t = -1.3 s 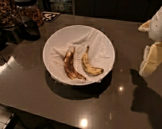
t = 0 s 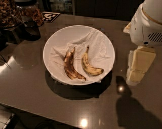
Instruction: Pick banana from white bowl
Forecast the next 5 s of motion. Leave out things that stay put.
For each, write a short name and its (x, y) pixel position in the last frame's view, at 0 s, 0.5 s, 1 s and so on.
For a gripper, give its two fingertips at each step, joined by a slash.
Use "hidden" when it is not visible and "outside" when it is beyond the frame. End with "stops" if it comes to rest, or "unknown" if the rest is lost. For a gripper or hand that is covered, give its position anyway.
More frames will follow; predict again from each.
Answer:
robot gripper: (131, 83)/(125, 31) (121, 80)/(118, 30) (111, 76)/(111, 29) (102, 73)/(105, 29) (95, 70)/(103, 31) (88, 67)/(100, 33) (85, 67)/(101, 36) (84, 66)/(101, 43) (82, 66)/(98, 47) (82, 66)/(95, 53) (84, 67)/(94, 57)

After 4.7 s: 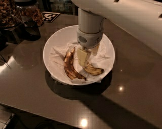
yellow spotted banana: (90, 65) (90, 65) (90, 65) (90, 65) (90, 65) (90, 65) (90, 64) (89, 62) (90, 59) (92, 58) (97, 58)
robot gripper: (83, 67)/(94, 55) (84, 68)/(94, 58) (85, 69)/(95, 60) (85, 70)/(95, 61) (85, 72)/(94, 63) (85, 72)/(93, 65) (86, 71)/(92, 64) (86, 69)/(91, 63) (87, 67)/(92, 60) (91, 68)/(95, 60) (97, 69)/(101, 60)

